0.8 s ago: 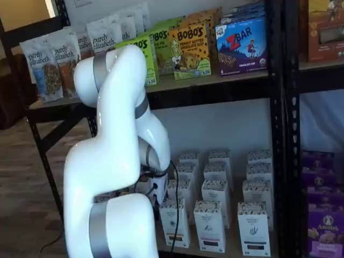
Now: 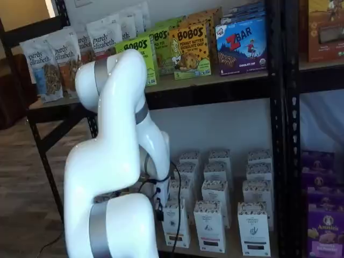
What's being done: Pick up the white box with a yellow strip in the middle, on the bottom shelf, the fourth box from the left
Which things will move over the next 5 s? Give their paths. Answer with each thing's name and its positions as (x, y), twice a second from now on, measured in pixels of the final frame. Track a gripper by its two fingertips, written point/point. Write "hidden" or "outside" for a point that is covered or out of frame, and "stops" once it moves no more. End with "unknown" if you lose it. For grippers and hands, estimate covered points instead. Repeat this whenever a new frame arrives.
gripper: (160, 215)/(166, 196) (162, 211)/(167, 193) (164, 208)/(169, 191) (166, 207)/(171, 190) (168, 209)/(173, 192) (170, 210)/(174, 194) (171, 211)/(176, 195) (173, 213)/(177, 197) stops

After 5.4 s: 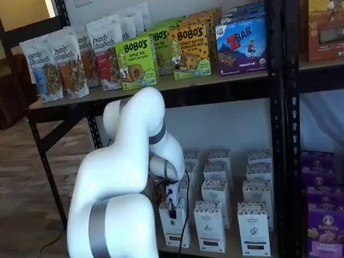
white box with yellow strip: (175, 223) (172, 225) (169, 228) (164, 229) (159, 229) (153, 228) (150, 225) (148, 220) (147, 216) (150, 206) (153, 200)
gripper: (173, 211)/(176, 201) (170, 213)/(173, 203) (166, 218)/(169, 207) (162, 217)/(166, 206) (154, 215)/(158, 204) (147, 214)/(151, 203) (141, 212)/(146, 201) (138, 209)/(143, 197) (139, 201)/(144, 189) (142, 192)/(148, 180) (146, 178)/(152, 166)

